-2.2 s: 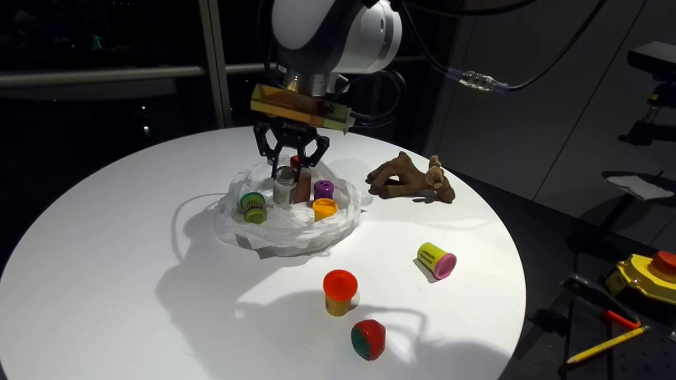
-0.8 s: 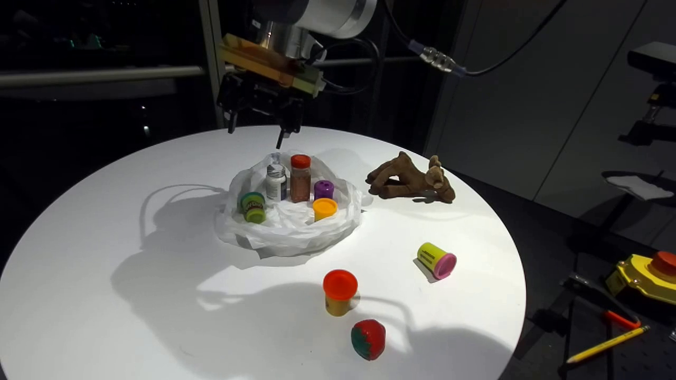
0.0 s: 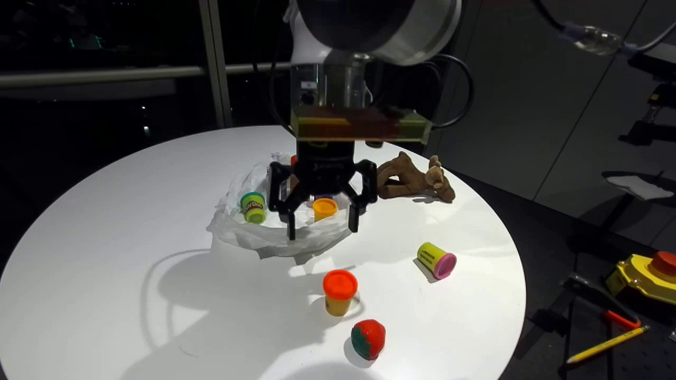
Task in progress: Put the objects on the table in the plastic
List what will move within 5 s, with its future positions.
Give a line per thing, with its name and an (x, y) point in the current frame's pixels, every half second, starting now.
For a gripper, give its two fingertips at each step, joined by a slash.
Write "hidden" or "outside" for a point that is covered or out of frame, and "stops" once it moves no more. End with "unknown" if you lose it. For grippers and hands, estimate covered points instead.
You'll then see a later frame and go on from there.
yellow tub with red-orange lid: (339, 292) (339, 292) (339, 292) (339, 292) (339, 292) (339, 292) (341, 288) (328, 220) (312, 183) (303, 193) (296, 201)
gripper: (351, 229)/(295, 237) (369, 263)/(316, 274) (372, 268)/(319, 278) (369, 272)/(315, 280) (363, 286)/(306, 295) (366, 290)/(315, 299) (358, 294)/(328, 300) (342, 226)/(312, 227) (326, 183)/(299, 180) (315, 201)/(291, 198) (305, 207)/(281, 206)

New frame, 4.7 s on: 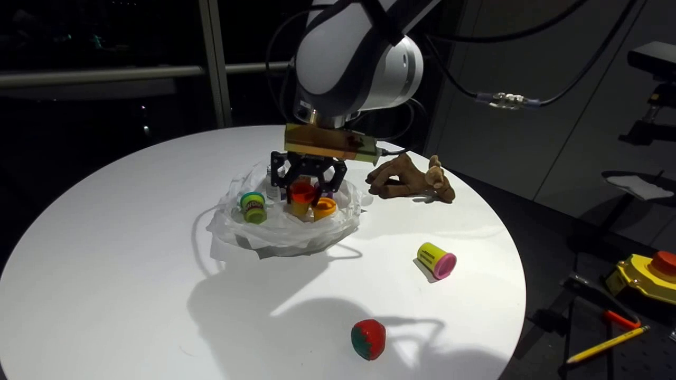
yellow tub with red-orange lid: (301, 198) (294, 202) (287, 206) stops
toy strawberry: (368, 339) (368, 339) (368, 339) (368, 339) (368, 339) (368, 339) (368, 339) (368, 339) (368, 339) (364, 338) (350, 293)
yellow tub with light orange lid: (324, 210) (317, 212) (311, 213) stops
gripper: (313, 206)/(289, 204) (305, 205)/(278, 202) (311, 176)/(268, 169) (338, 185)/(283, 176) (385, 277)/(314, 267) (428, 323)/(357, 310) (425, 355)/(351, 339) (415, 358)/(346, 341) (407, 349)/(343, 332) (384, 346)/(341, 334) (374, 334)/(341, 324)

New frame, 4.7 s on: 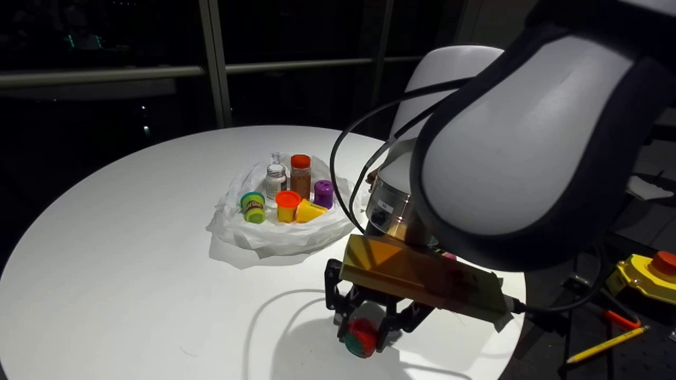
toy strawberry: (360, 338) (341, 254) (323, 180) (311, 181) (301, 199) stops
gripper: (375, 344)/(342, 335) (357, 287)/(327, 275) (334, 185)/(310, 173) (319, 183)/(299, 172) (326, 161)/(292, 135) (373, 176)/(328, 154) (472, 204)/(426, 202) (460, 229)/(422, 238) (460, 256)/(427, 272) (457, 259)/(426, 277) (447, 260)/(430, 271)

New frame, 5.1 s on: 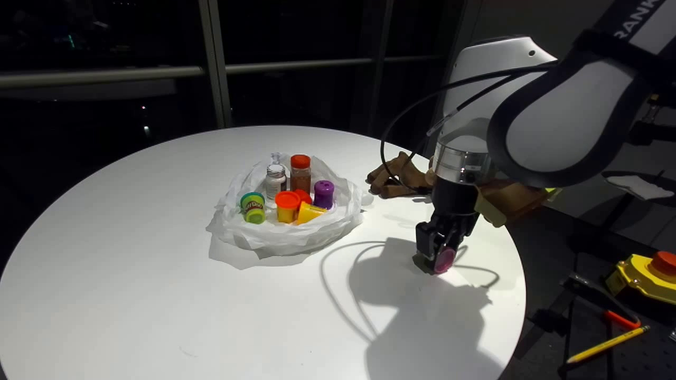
yellow tub with pink lid: (437, 255) (385, 229) (333, 202) (283, 179) (274, 197) (266, 212) stops
gripper: (447, 257)/(431, 267) (423, 202)/(404, 208) (338, 157)/(312, 155) (291, 185)/(266, 184) (283, 187)/(246, 185) (303, 168)/(261, 163) (389, 150)/(352, 143) (428, 149)/(394, 137) (435, 158)/(405, 144) (401, 163)/(381, 142) (401, 176)/(382, 155)

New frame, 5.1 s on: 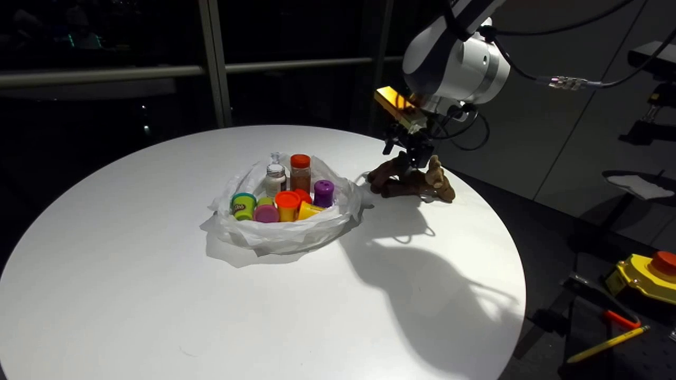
brown plush moose: (412, 179) (410, 179) (403, 169) (391, 122) (355, 136) (319, 150) (300, 172) (319, 187) (307, 195) (307, 201) (307, 204)
gripper: (405, 177)/(387, 157) (412, 173)/(397, 156) (400, 165)/(395, 160) (388, 105)/(386, 102) (326, 53)/(322, 48) (278, 94)/(273, 89) (300, 154)/(295, 151) (321, 172)/(316, 169) (306, 177)/(298, 174) (299, 160)/(266, 145) (287, 144)/(242, 120)

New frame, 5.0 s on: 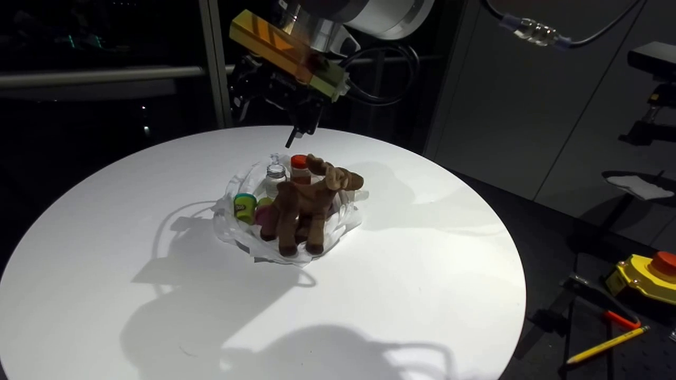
brown plush moose: (307, 204) (307, 204) (307, 204) (306, 203) (305, 202) (303, 202) (300, 197) (293, 191) (287, 184) (281, 180) (279, 188)
gripper: (287, 144)/(242, 120) (300, 145)/(254, 124) (317, 173)/(271, 156) (338, 200)/(295, 186) (342, 199)/(301, 185) (332, 207)/(294, 189) (315, 196)/(295, 184) (301, 178)/(296, 174) (288, 157)/(284, 153) (287, 174)/(283, 170) (288, 183)/(284, 180)

